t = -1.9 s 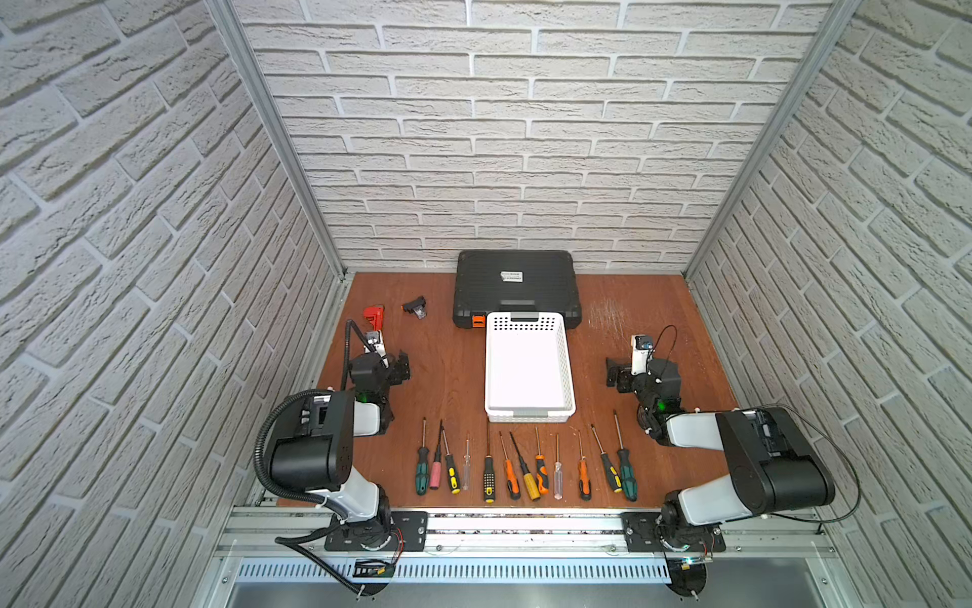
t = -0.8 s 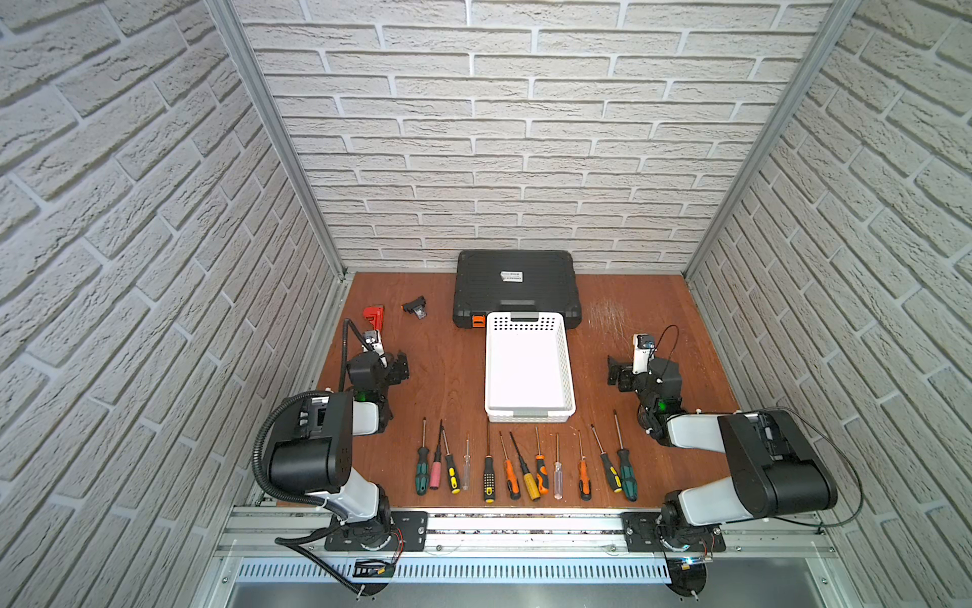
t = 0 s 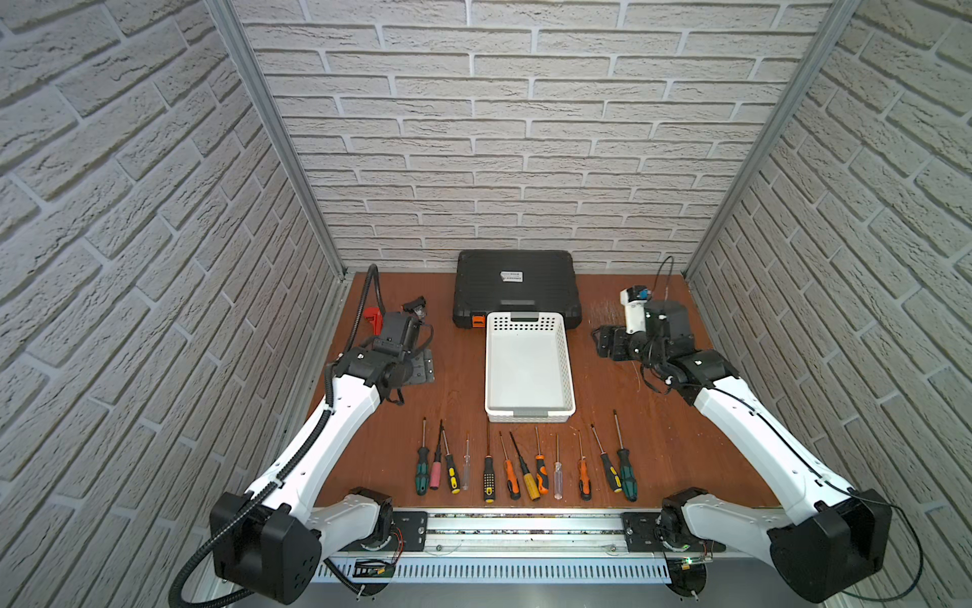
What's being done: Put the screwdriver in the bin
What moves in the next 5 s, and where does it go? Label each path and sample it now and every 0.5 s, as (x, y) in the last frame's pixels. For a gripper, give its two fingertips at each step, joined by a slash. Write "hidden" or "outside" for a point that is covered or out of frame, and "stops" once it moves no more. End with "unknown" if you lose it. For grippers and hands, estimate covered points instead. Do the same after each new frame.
green and black screwdriver: (422, 458) (422, 458) (422, 458) (422, 458) (424, 424) (465, 365) (512, 366) (513, 368) (513, 370) (521, 372) (534, 375)
robot's left gripper: (387, 372)/(422, 363) (405, 467)/(431, 457) (412, 466)/(431, 458) (414, 469)/(429, 462) (412, 458)/(421, 454) (461, 372)/(470, 369) (510, 373)/(518, 371) (511, 375)/(520, 374) (511, 375)/(519, 374) (513, 375)/(528, 373) (509, 357)/(526, 355)
robot's right gripper: (594, 331)/(625, 331) (552, 355)/(578, 350) (548, 357)/(571, 353) (542, 361)/(564, 358) (539, 359)/(560, 355) (546, 352)/(566, 349) (558, 364)/(580, 361) (568, 371)/(592, 367) (582, 395)/(607, 392) (582, 397)/(606, 394) (594, 416)/(616, 414)

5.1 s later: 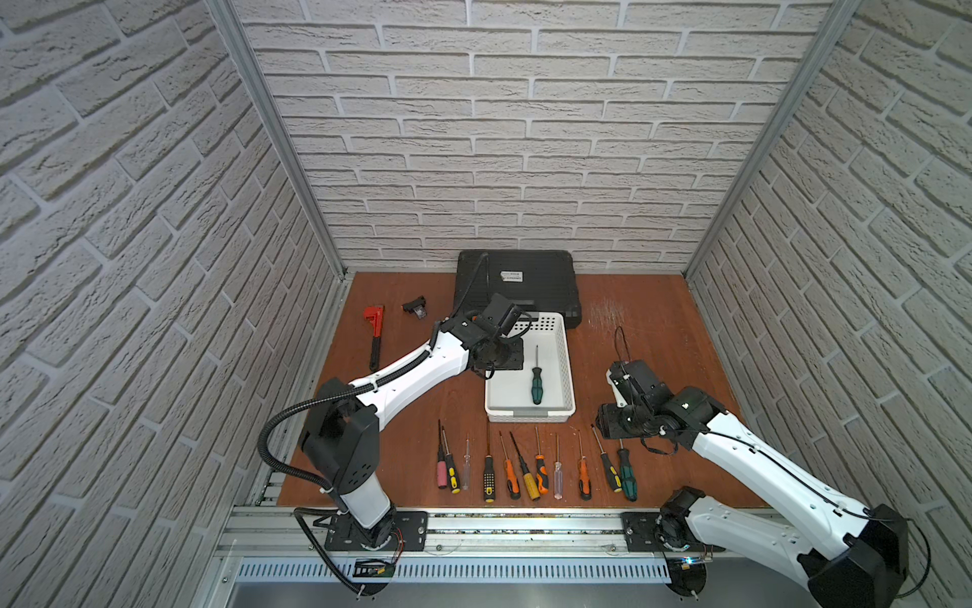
green and black screwdriver: (536, 375) (550, 375) stops
green and black screwdriver: (624, 458) (624, 458) (624, 458) (624, 458) (621, 458) (621, 458) (621, 457) (621, 451) (616, 415) (593, 356) (571, 360)
robot's left gripper: (504, 359)/(522, 357) (471, 375)/(488, 370) (457, 380)/(474, 374) (458, 382)/(474, 376) (447, 382)/(463, 374) (440, 380)/(456, 371) (438, 380)/(454, 371) (429, 380)/(445, 371) stops
robot's right gripper: (597, 422)/(620, 421) (612, 460)/(642, 463) (614, 458)/(639, 463) (617, 456)/(637, 462) (613, 456)/(625, 460) (610, 455)/(630, 460) (615, 458)/(628, 461) (615, 458)/(625, 460) (616, 416)/(625, 417) (580, 352)/(588, 353) (536, 355)/(543, 355)

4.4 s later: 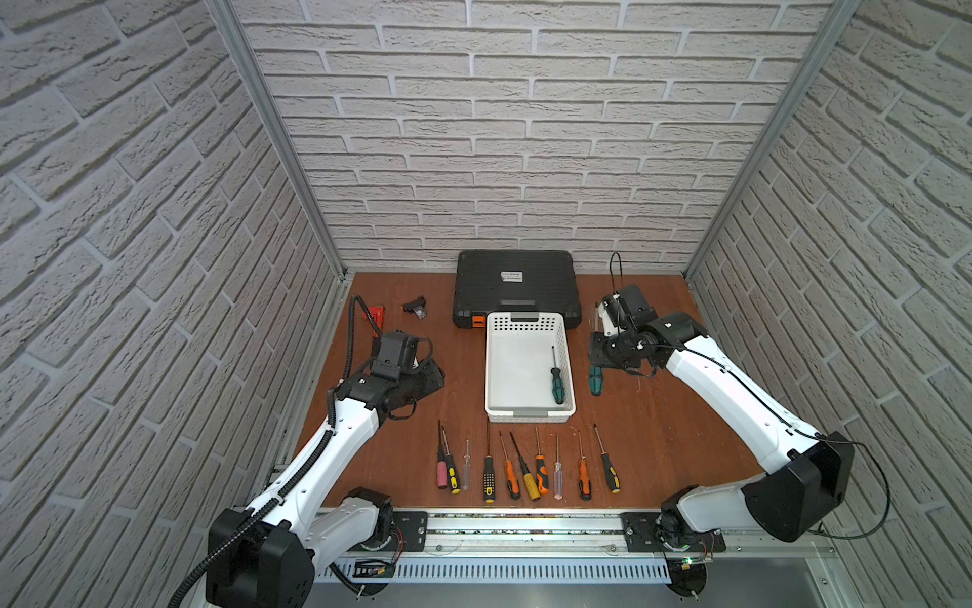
green and black screwdriver: (597, 356) (575, 359) (554, 362) (536, 365) (536, 368) (528, 369) (523, 369) (530, 369) stops
robot's left gripper: (426, 383)/(441, 373) (425, 385)/(439, 373) (420, 397)/(435, 384) (420, 400)/(436, 388) (426, 406)/(443, 395) (427, 419)/(446, 409) (433, 441)/(449, 435) (428, 461)/(439, 457) (431, 466)/(444, 461) (432, 469)/(446, 463) (434, 471)/(441, 468)
robot's right gripper: (590, 356)/(599, 357) (540, 355)/(548, 355) (531, 360)/(538, 360) (531, 367)/(538, 367) (532, 370)/(539, 370) (529, 358)/(541, 357) (526, 356)/(538, 355) (529, 361)/(539, 359) (529, 366)/(540, 365) stops

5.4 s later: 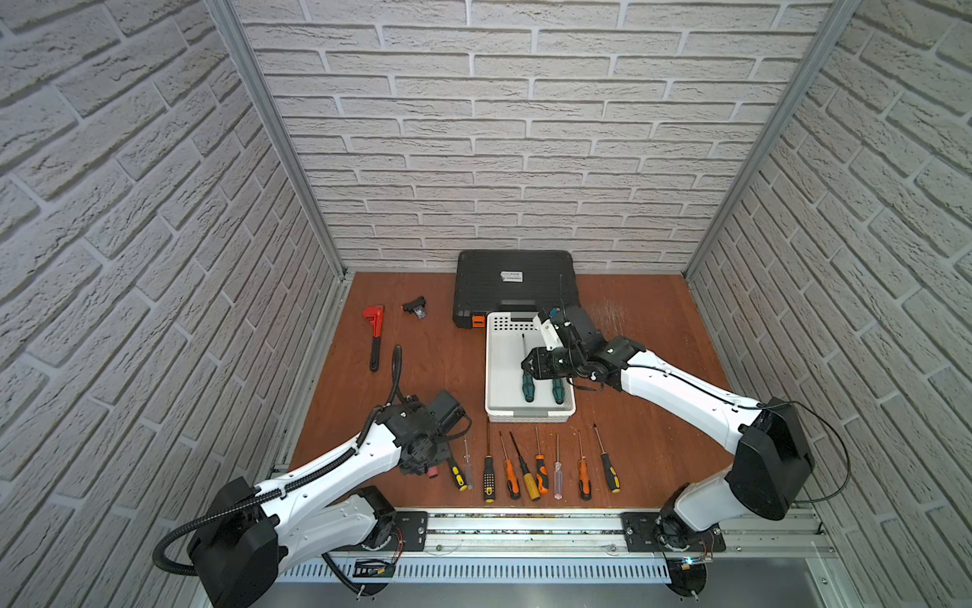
pink-handled screwdriver: (431, 444) (474, 394) (509, 360) (516, 366) stops
robot's left gripper: (425, 458)/(432, 454) (468, 380)/(475, 378) (510, 364)/(517, 364) (514, 378)/(521, 377) (517, 379)/(524, 378) (515, 378)/(527, 376) (511, 360)/(527, 357) (453, 375)/(473, 370) (423, 383)/(442, 375) (423, 389)/(442, 380) (421, 392)/(440, 382)
robot's right gripper: (522, 365)/(531, 365) (528, 365)/(537, 364) (541, 374)/(550, 373) (560, 387)/(570, 386) (562, 394)/(572, 393) (561, 394)/(571, 393) (567, 390)/(578, 389) (572, 396)/(585, 393) (594, 449)/(612, 444) (602, 472)/(625, 468) (599, 478)/(619, 477)

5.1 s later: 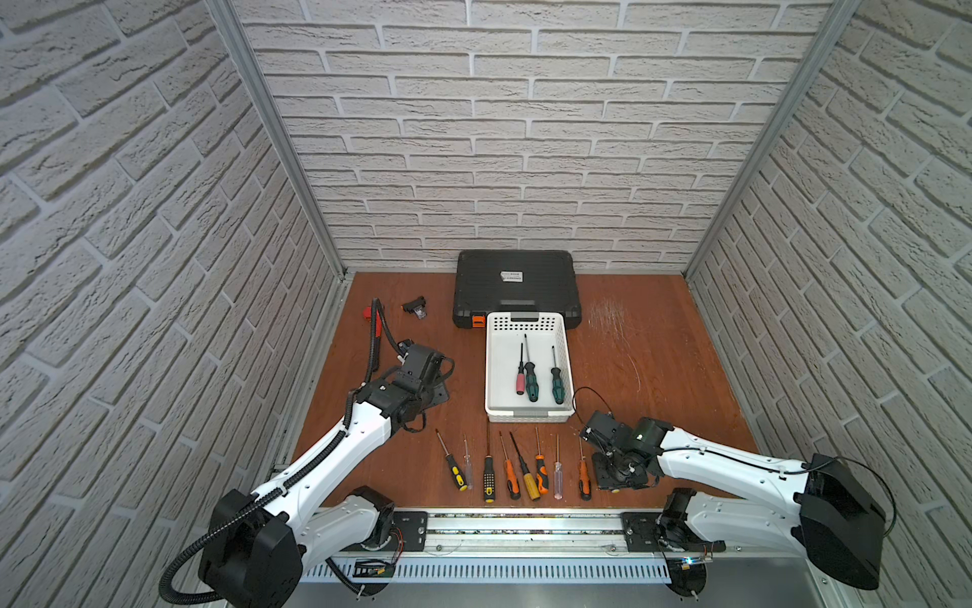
black screwdriver with yellow accents: (606, 459) (606, 459) (573, 387) (549, 356) (540, 361) (540, 364) (544, 365) (544, 365) (542, 366) stops
robot's left gripper: (420, 392)/(439, 383) (416, 392)/(435, 382) (415, 393)/(433, 382) (413, 397)/(430, 385) (413, 398)/(430, 386) (413, 401)/(430, 388) (413, 402)/(430, 389) (414, 402)/(431, 390) (417, 403)/(435, 391) (429, 407)/(447, 395) (436, 422)/(456, 412)
robot's right gripper: (599, 479)/(617, 478) (607, 478)/(616, 478) (590, 400)/(600, 400) (535, 371)/(543, 370) (537, 380)/(545, 380) (538, 381)/(546, 380) (544, 382)/(551, 381) (543, 384)/(551, 383) (541, 385)/(549, 385) (538, 382)/(549, 381) (535, 352)/(546, 350)

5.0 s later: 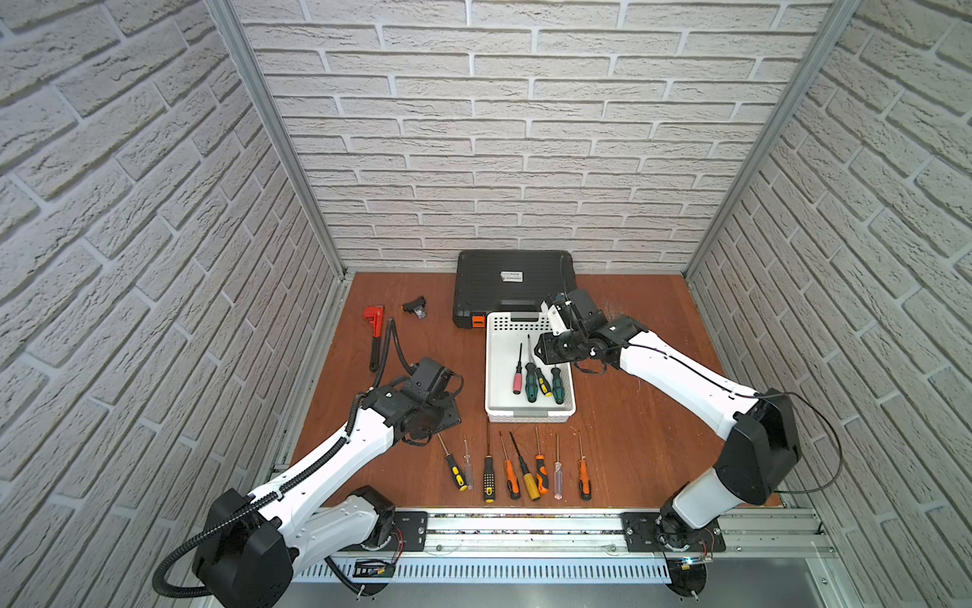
yellow and black screwdriver: (453, 461) (453, 461) (453, 461) (451, 461) (449, 461) (437, 423) (465, 375) (493, 362) (509, 363) stops
robot's left gripper: (436, 422)/(456, 412) (450, 463)/(471, 454) (453, 471)/(472, 461) (444, 480)/(461, 470) (449, 480)/(457, 475) (438, 437)/(447, 432) (461, 384)/(471, 382) (503, 373)/(512, 373) (510, 378)/(518, 378) stops
robot's right gripper: (536, 352)/(546, 350) (539, 369)/(549, 367) (538, 367)/(547, 366) (535, 370)/(544, 369) (534, 372)/(543, 371) (533, 373)/(542, 372) (532, 367)/(541, 366) (547, 374)/(556, 373) (550, 383)/(560, 382) stops

